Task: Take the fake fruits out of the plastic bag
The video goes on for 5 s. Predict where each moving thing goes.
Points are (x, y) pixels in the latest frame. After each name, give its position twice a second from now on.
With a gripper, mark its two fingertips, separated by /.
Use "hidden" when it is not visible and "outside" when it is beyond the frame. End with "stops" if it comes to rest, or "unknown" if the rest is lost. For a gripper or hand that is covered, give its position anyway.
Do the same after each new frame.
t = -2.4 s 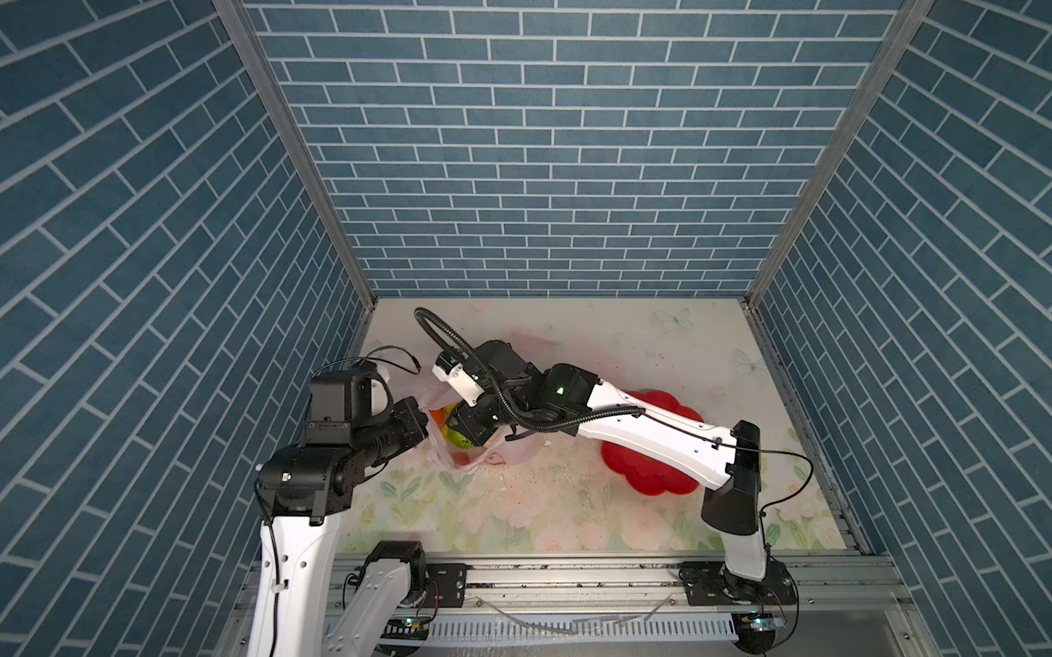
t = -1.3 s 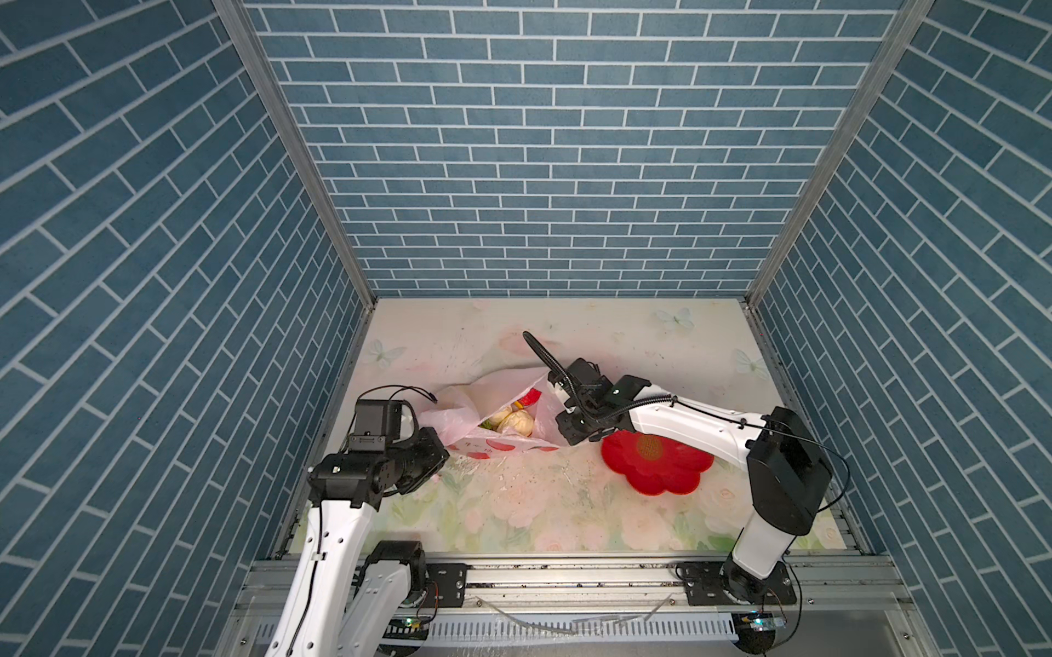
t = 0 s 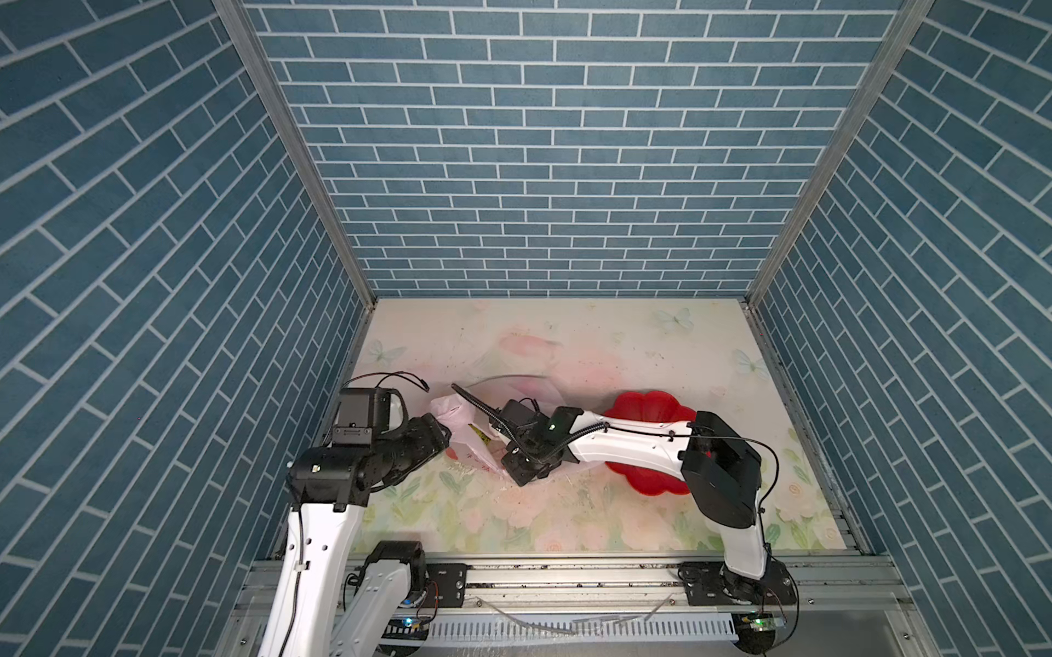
pink plastic bag: (501, 427) (501, 427) (493, 428) (490, 441) (487, 450) (486, 452) (489, 445) (490, 443) stops
green fake fruit: (491, 439) hidden (475, 433) (469, 450) (476, 449) stops
orange-red fake fruit: hidden hidden (448, 427) (432, 451) (424, 442) (419, 436) stops
robot's left gripper: (421, 454)/(450, 433) (443, 443)/(443, 442) (418, 459)/(418, 459) (404, 475)/(406, 474) (422, 526)/(423, 526) (426, 526)/(426, 526) (428, 505)/(428, 504) (430, 505)/(430, 505) (431, 501)/(431, 501) (431, 496)/(432, 495) (435, 483)/(435, 483)
robot's right gripper: (511, 472)/(521, 463) (500, 450)/(511, 442) (483, 462)/(492, 453) (496, 490)/(503, 481) (495, 447)/(509, 437) (487, 430)/(511, 413) (492, 438)/(526, 416) (491, 444)/(525, 427) (493, 446)/(522, 432) (498, 445)/(525, 431) (501, 434)/(528, 418)

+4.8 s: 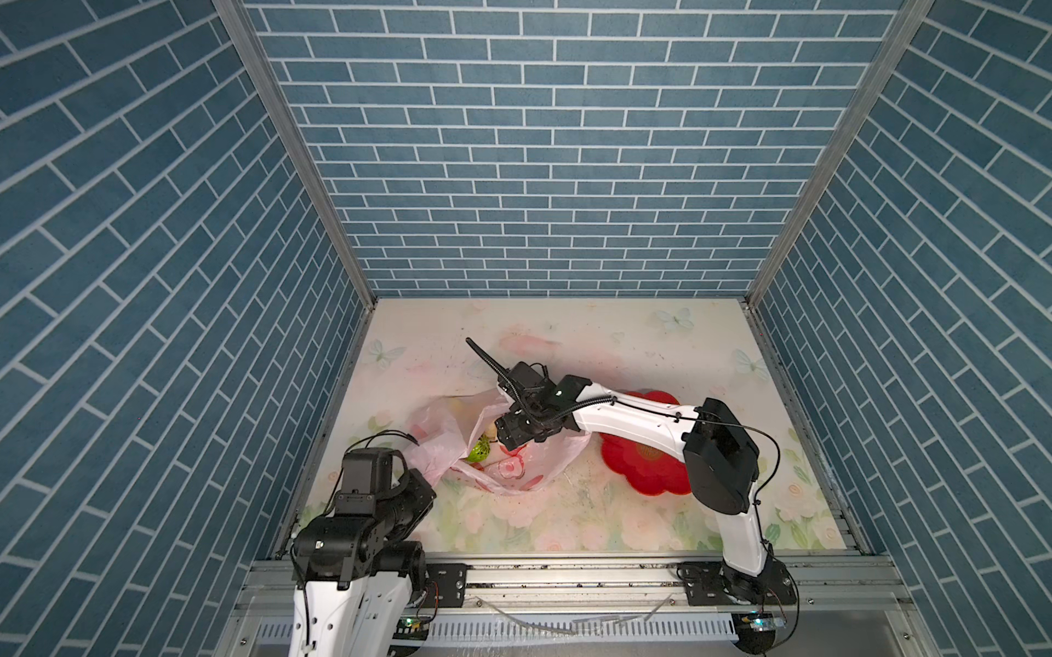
beige fake pear: (501, 432) (506, 419) (495, 399) hidden hidden hidden hidden hidden hidden (639, 437) (639, 437)
robot's left gripper: (434, 493)/(434, 493) (434, 457)/(434, 457) (435, 457)/(435, 457) (436, 464)/(436, 463) (435, 467)/(435, 467) (433, 468)/(436, 465) (411, 461)/(438, 440) (380, 441)/(431, 422) (407, 415)/(451, 418) (441, 453)/(474, 458) (425, 471)/(453, 472)
robot's right gripper: (500, 438)/(527, 423) (502, 432)/(528, 415) (485, 403)/(512, 387) (517, 324)/(547, 314) (626, 404)/(658, 400) (635, 441)/(667, 442) (634, 443)/(668, 445) (634, 437)/(670, 439) (638, 428)/(674, 430) stops

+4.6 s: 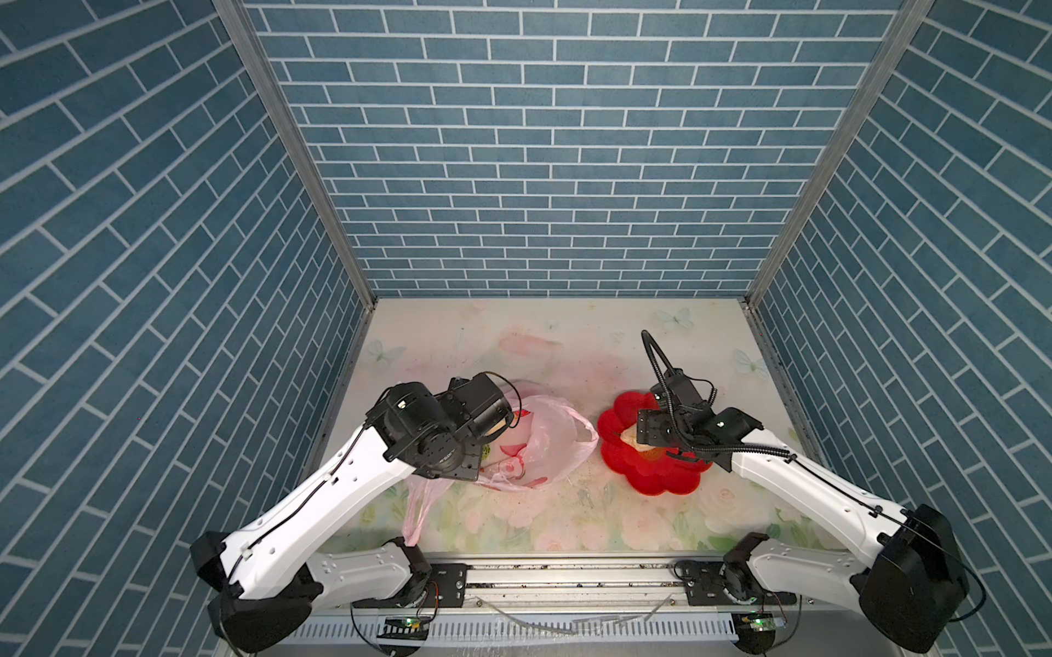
robot's left gripper: (437, 459)/(469, 463) (425, 471)/(451, 472) (431, 475)/(451, 476) (446, 467)/(455, 467) (437, 454)/(437, 454) (441, 450)/(441, 450) (421, 455)/(421, 455) (422, 465)/(422, 465) (426, 469)/(426, 469) (427, 474)/(427, 474) (431, 478)/(432, 478)
robot's right gripper: (640, 424)/(676, 426) (637, 426)/(673, 428) (631, 405)/(667, 404) (607, 398)/(642, 389) (551, 395)/(583, 378) (499, 445)/(521, 427) (503, 507)/(518, 490) (491, 477)/(516, 454) (458, 453)/(491, 434) (463, 450)/(493, 436) (470, 445)/(494, 433)

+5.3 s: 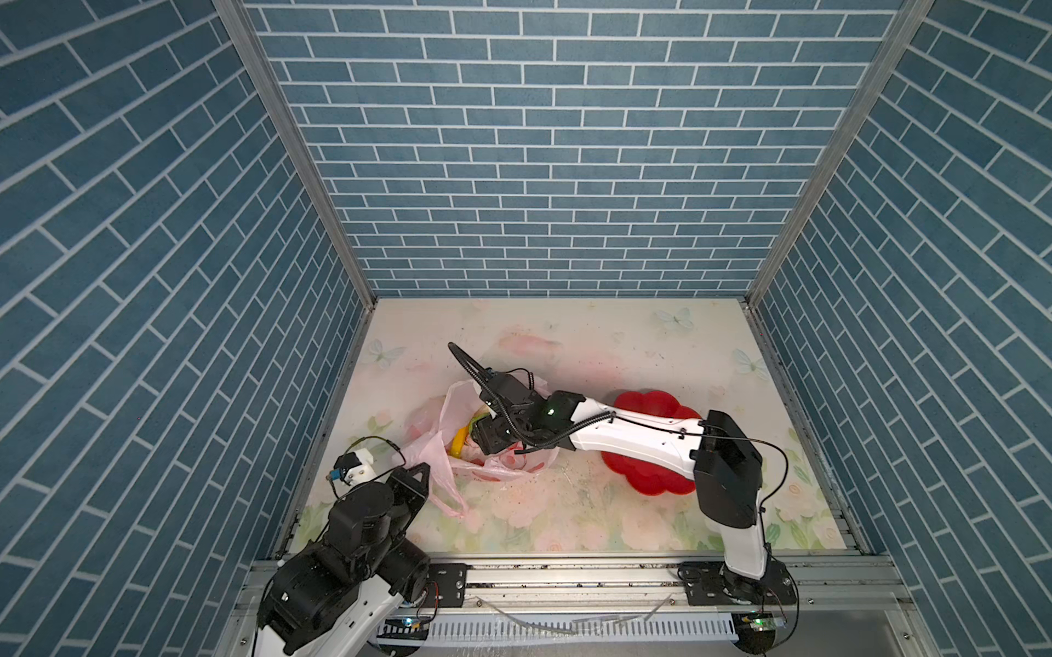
green fake fruit: (483, 427) (496, 407) (575, 333) hidden hidden (664, 432) (664, 432) hidden hidden hidden hidden
yellow fake banana: (462, 435) (467, 424) (468, 420) (468, 420) (468, 420) (468, 420) (468, 422) (463, 419) (457, 415) (453, 410) (451, 406)
robot's left gripper: (428, 466)/(428, 466) (432, 448)/(432, 447) (436, 445)/(436, 445) (442, 448)/(442, 447) (444, 447)/(444, 447) (444, 447)/(444, 447) (444, 453)/(444, 453) (444, 463)/(445, 463) (442, 470)/(442, 470) (443, 485)/(444, 485) (454, 488)/(454, 488)
robot's right gripper: (474, 435)/(498, 423) (488, 418)/(512, 402) (564, 338)/(590, 331) (641, 408)/(668, 407) (651, 422)/(677, 423) (651, 420)/(686, 422) (570, 368)/(601, 358) (487, 427)/(506, 414) (488, 455)/(515, 439) (482, 418)/(513, 415) (473, 405)/(504, 406)

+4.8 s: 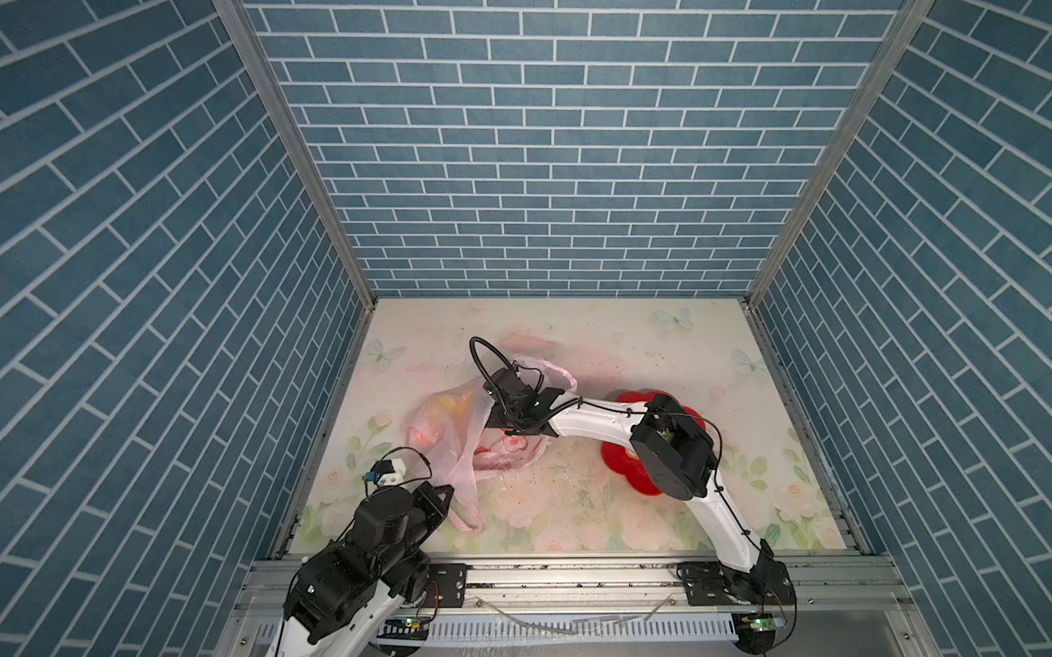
pink plastic bag: (483, 427) (483, 423) (483, 419) (485, 414) (488, 407) (489, 401) (490, 399) (491, 398) (491, 397) (488, 402) (484, 407)
round beige fake fruit: hidden hidden hidden hidden hidden (533, 381) hidden hidden hidden hidden (671, 462)
robot's left gripper: (452, 489)/(452, 489) (458, 488)/(458, 488) (458, 488)/(458, 487) (457, 480)/(457, 480) (453, 441)/(453, 441) (450, 436)/(450, 436) (447, 439)/(448, 439) (450, 439)/(450, 439) (450, 439)/(451, 439) (452, 442)/(453, 442) (451, 453)/(451, 453)
robot's right gripper: (478, 411)/(509, 412) (472, 402)/(502, 406) (477, 392)/(500, 397) (482, 396)/(503, 399) (482, 415)/(505, 412) (505, 406)/(529, 395) (616, 379)/(644, 377) (665, 449)/(694, 452) (668, 467)/(695, 473) (653, 426)/(685, 431) (505, 387)/(522, 380)

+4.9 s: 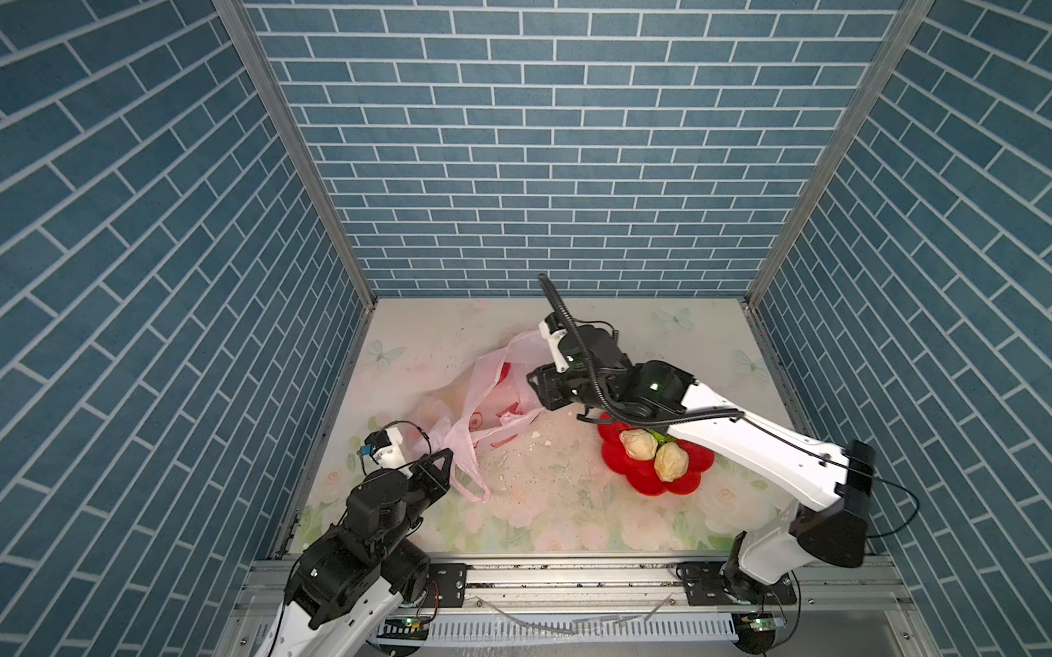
robot's left gripper: (451, 452)/(451, 452) (444, 460)/(444, 460) (441, 471)/(441, 471) (440, 469)/(440, 469) (448, 462)/(448, 462) (451, 463)/(451, 463) (450, 463)/(450, 463) (453, 463)/(453, 463) (455, 457)/(455, 457) stops
robot's right gripper: (529, 378)/(548, 371) (496, 438)/(508, 431) (500, 474)/(512, 466) (480, 427)/(501, 419) (479, 393)/(509, 386) (478, 379)/(508, 373) (476, 373)/(507, 367) (469, 371)/(500, 366) (458, 366)/(486, 361) (462, 395)/(485, 386) (445, 390)/(474, 381)

